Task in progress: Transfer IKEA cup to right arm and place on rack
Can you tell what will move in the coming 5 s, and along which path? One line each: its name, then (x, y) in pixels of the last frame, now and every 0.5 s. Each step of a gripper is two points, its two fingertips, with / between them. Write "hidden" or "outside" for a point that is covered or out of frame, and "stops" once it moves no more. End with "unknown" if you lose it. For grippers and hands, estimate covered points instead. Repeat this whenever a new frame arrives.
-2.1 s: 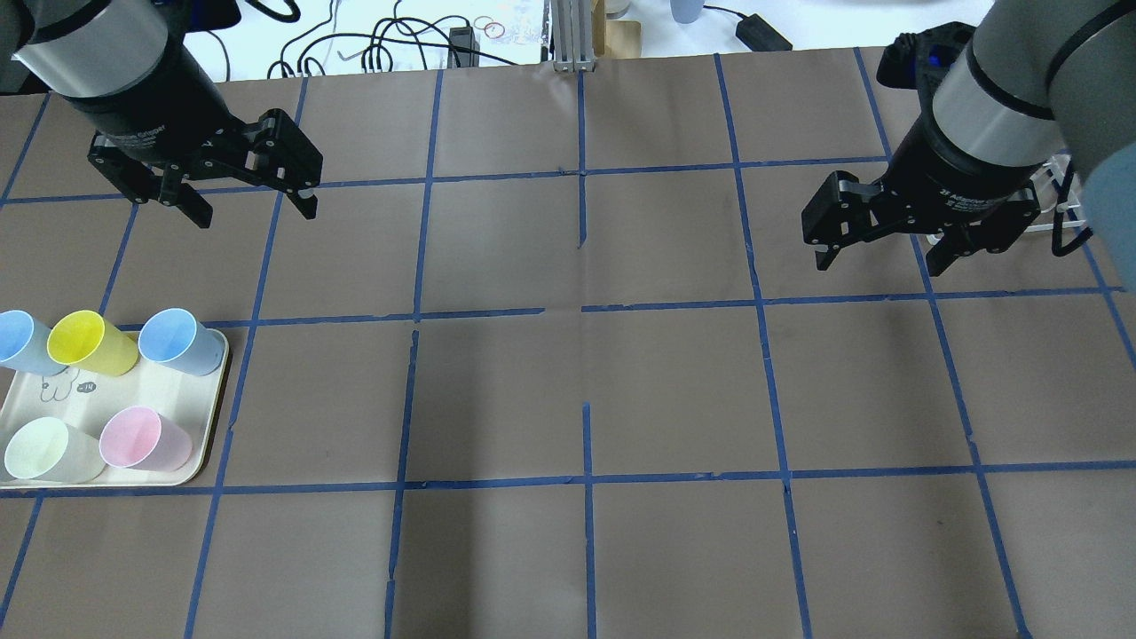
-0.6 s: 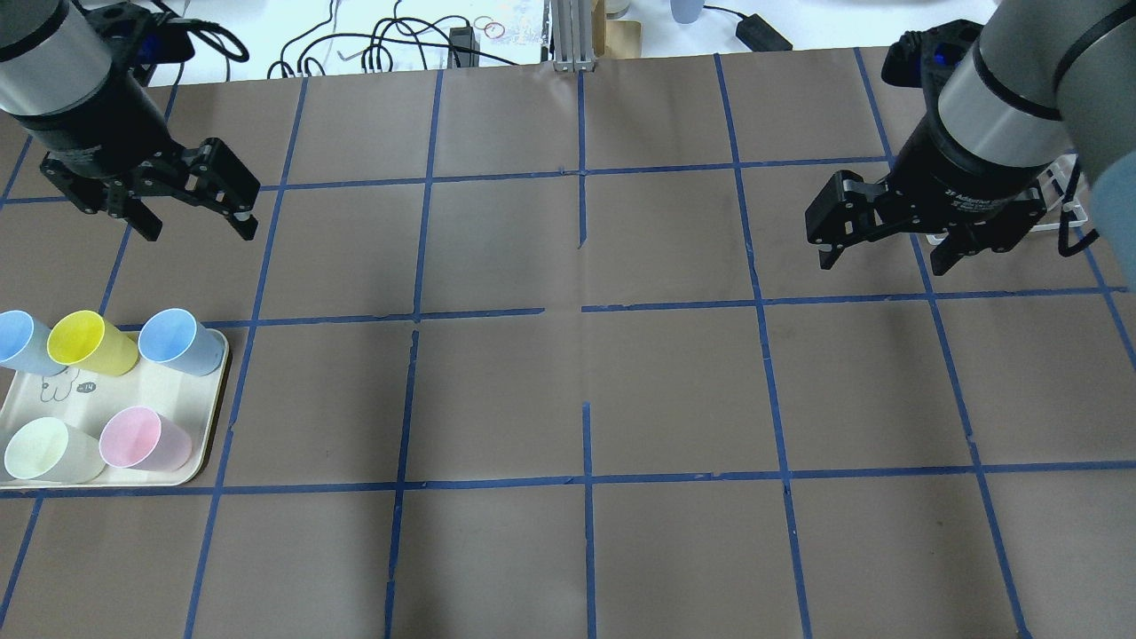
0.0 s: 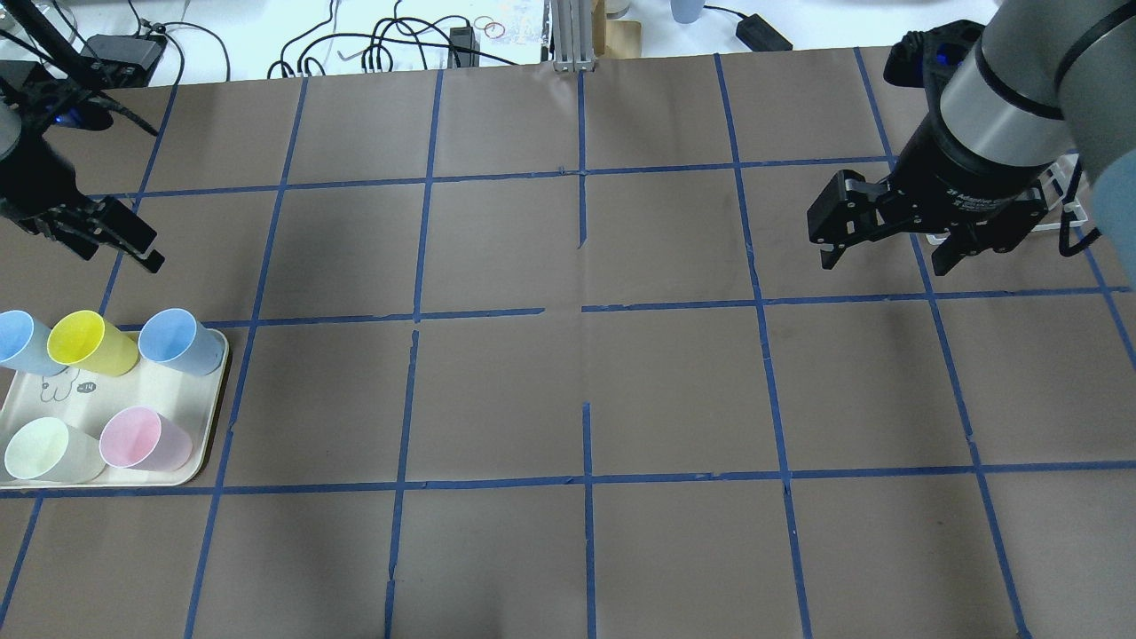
light blue cup: (181, 343) (181, 343) (181, 343) (181, 343) (181, 343) (178, 340) (171, 327) (172, 305) (246, 261) (374, 212) (494, 172)
robot's left gripper: (92, 252)/(154, 263) (85, 284)/(133, 304) (104, 299)/(147, 320) (118, 306)/(162, 328) (129, 313)/(168, 333) (148, 325)/(161, 331) (150, 323)/(151, 324) (147, 295)/(148, 295) (218, 254)/(219, 253) (351, 231)/(351, 230) (468, 194)/(468, 193)
robot's right gripper: (832, 258)/(934, 263) (831, 266)/(933, 271) (828, 274)/(931, 280) (737, 258)/(827, 279) (619, 194)/(690, 246) (607, 123)/(646, 197) (611, 74)/(616, 164) (604, 80)/(604, 164) (601, 84)/(601, 167) (605, 71)/(601, 157) (610, 70)/(605, 155)

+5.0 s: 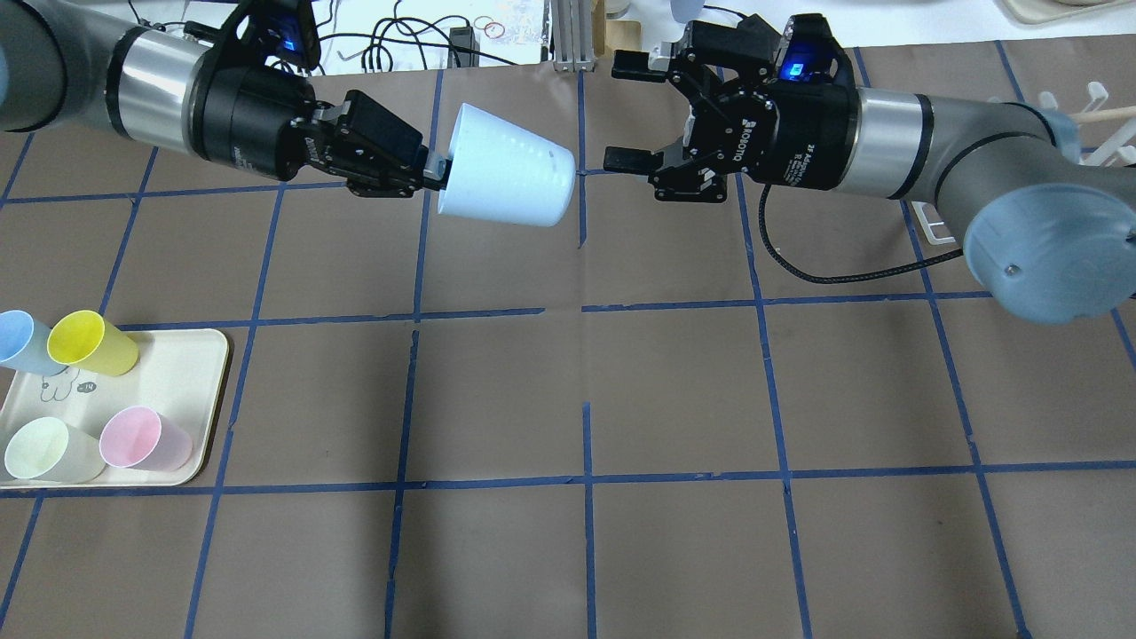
light blue cup: (504, 169) (550, 159) (572, 147) (576, 151) (577, 150) (577, 149) (577, 148) (588, 135) (671, 121) (789, 181) (859, 210)
robot's left gripper: (474, 191)/(475, 190) (529, 181)/(530, 180) (544, 173)/(545, 172) (549, 175)/(550, 174) (550, 175)/(550, 173) (550, 174)/(550, 173) (549, 178)/(550, 168) (512, 179)/(516, 124) (436, 198)/(463, 146) (340, 224)/(397, 206) (285, 215)/(361, 220)
robot's right gripper: (611, 70)/(605, 155) (612, 67)/(606, 156) (611, 71)/(603, 171) (607, 85)/(600, 190) (605, 91)/(598, 199) (595, 102)/(591, 195) (593, 110)/(590, 189) (609, 94)/(604, 173) (698, 71)/(691, 149) (777, 127)/(800, 186) (846, 172)/(891, 207)

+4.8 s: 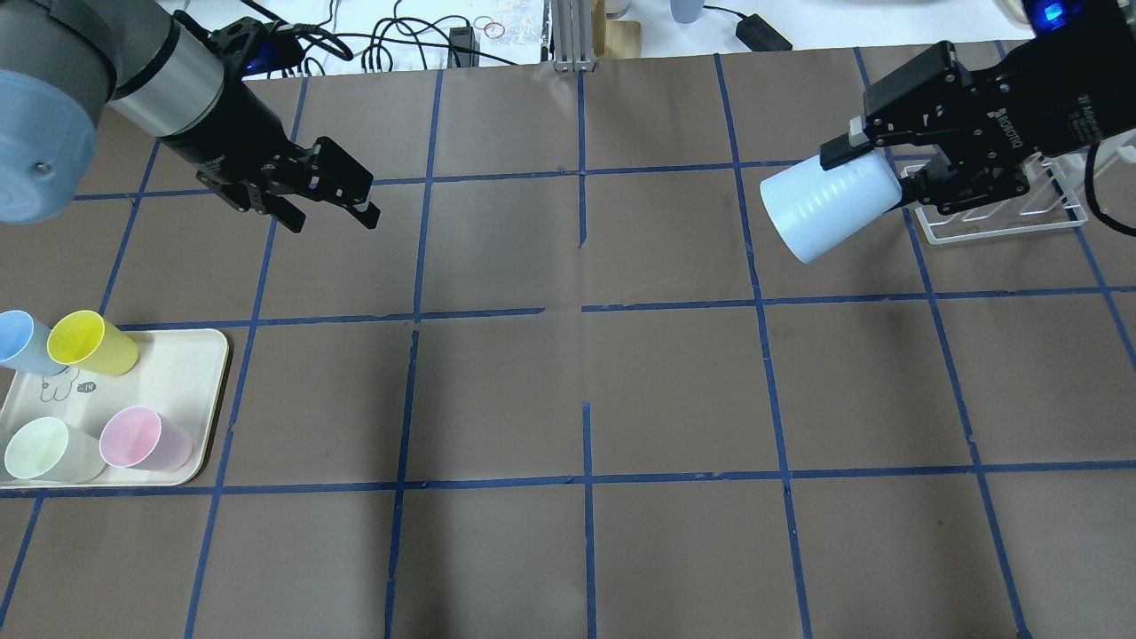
light blue cup: (829, 202) (893, 219) (959, 234) (1017, 220) (1062, 211) (1073, 208) (1075, 202) (1074, 188) (1070, 169) (1061, 163) (1053, 166)
robot's left gripper: (305, 224)/(373, 220) (277, 207)/(358, 217) (267, 205)/(352, 214) (266, 206)/(352, 213) (264, 177)/(353, 183) (231, 167)/(323, 177) (224, 169)/(317, 175) (217, 178)/(313, 178) (206, 184)/(302, 182) stops
robot's right gripper: (814, 156)/(851, 201) (875, 181)/(925, 207) (932, 205)/(990, 212) (1005, 202)/(1065, 203) (1043, 184)/(1102, 179) (1063, 186)/(1123, 175) (1065, 177)/(1125, 166) (1065, 158)/(1126, 146) (1063, 139)/(1122, 126) (1055, 140)/(1112, 128) (1045, 143)/(1099, 131)

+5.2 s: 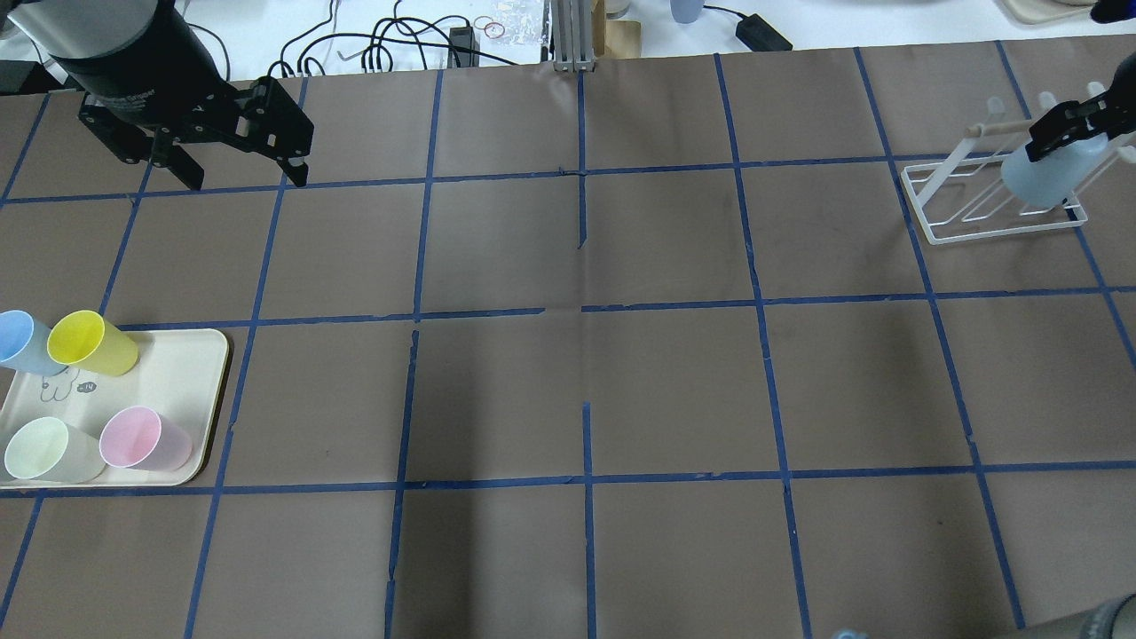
light blue cup: (1051, 167) (1043, 171) (1032, 181) (1020, 192) (1013, 198) (1007, 202) (1008, 202) (1008, 202) (1008, 202) (1008, 202) hidden
robot's right gripper: (1043, 143)/(1097, 132) (1036, 148)/(1089, 136) (1025, 160)/(1076, 149) (1012, 173)/(1061, 164) (1003, 177)/(1067, 165) (1016, 172)/(1087, 159) (1036, 178)/(1124, 176) (907, 206)/(1006, 204) (803, 261)/(904, 257) (820, 275)/(922, 272) (833, 278)/(937, 277)

